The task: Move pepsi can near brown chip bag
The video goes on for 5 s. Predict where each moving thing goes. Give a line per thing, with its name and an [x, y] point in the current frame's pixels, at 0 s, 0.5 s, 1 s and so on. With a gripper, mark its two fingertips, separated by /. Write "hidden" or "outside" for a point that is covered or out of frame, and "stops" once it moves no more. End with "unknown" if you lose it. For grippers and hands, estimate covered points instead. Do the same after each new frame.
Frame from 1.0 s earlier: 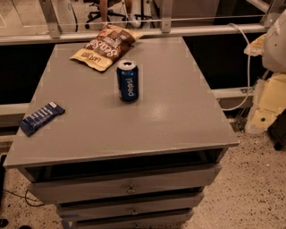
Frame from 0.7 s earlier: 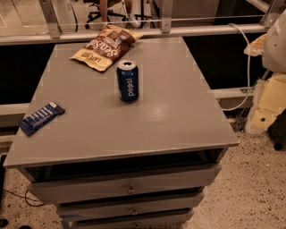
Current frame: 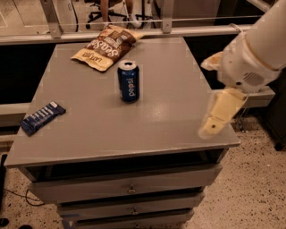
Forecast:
blue pepsi can: [128, 82] [128, 82] [128, 82] [128, 80] [127, 76] [130, 68] [130, 64] [130, 62] [127, 57] [125, 45] [122, 43]
robot gripper: [203, 135]/[202, 65] [147, 123]/[152, 62] [125, 108]/[135, 55] [120, 96]/[132, 54] [119, 85]/[129, 61] [123, 75]/[132, 53] [123, 71]/[132, 50] [122, 69]/[131, 48] [120, 64]/[129, 42] [118, 52]/[127, 32] [116, 49]/[125, 30]

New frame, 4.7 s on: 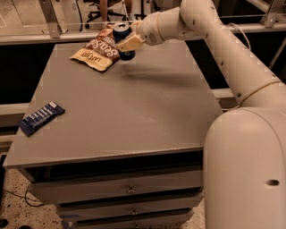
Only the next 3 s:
blue pepsi can: [124, 42] [121, 44] [118, 47] [121, 48] [122, 47] [124, 47] [125, 48]
robot gripper: [117, 47]/[126, 28] [115, 50]/[124, 31] [113, 52]/[122, 34] [114, 53]/[123, 35] [114, 54]/[123, 35] [116, 58]/[129, 32] [119, 63]/[134, 29]

